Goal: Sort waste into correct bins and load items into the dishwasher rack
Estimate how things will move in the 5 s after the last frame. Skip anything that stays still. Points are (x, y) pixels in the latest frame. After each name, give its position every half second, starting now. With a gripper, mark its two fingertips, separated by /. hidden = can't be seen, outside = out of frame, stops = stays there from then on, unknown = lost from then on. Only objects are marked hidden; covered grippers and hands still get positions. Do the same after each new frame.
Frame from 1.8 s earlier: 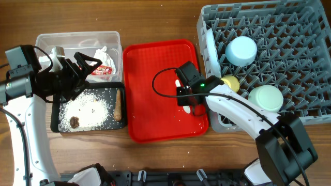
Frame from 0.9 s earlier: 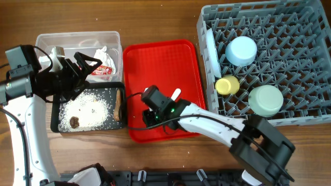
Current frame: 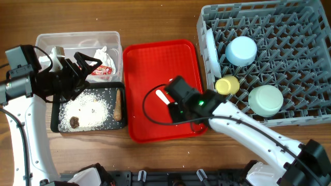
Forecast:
white plastic spoon: (171, 107) (171, 107) (171, 107) (170, 105) (172, 106) (172, 107) (172, 108) (172, 107) (173, 107) (175, 102) (201, 90)
robot's right gripper: (174, 112)/(181, 109) (178, 108)/(185, 105) (176, 113)/(183, 110) (176, 115)/(183, 112) (180, 117)/(183, 115) (174, 104)/(174, 104) (179, 110)/(183, 107) (170, 110)/(176, 107) (172, 110)/(173, 109) (174, 105)/(175, 105) (201, 92)/(201, 91)

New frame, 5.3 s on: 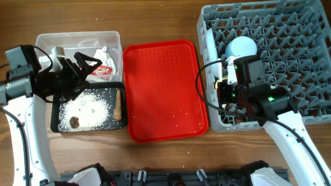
white plastic spoon: (220, 83) (221, 70) (221, 58) (221, 49) stops
robot's right gripper: (222, 86)/(222, 86) (236, 65)/(237, 64) (233, 50)/(243, 49) (223, 41)/(253, 38) (211, 45)/(239, 41) (222, 50)/(254, 45) (261, 87)/(302, 76) (234, 93)/(265, 83) (222, 100)/(250, 92) (228, 98)/(257, 92) (228, 98)/(257, 92)

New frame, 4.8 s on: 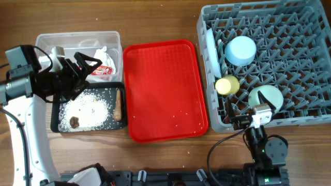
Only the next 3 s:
robot's left gripper: (89, 82)/(100, 63) (89, 82)/(101, 63) (101, 99)/(121, 92) (103, 97)/(125, 107) (97, 94)/(121, 99) (96, 99)/(120, 100) (95, 98)/(120, 100)

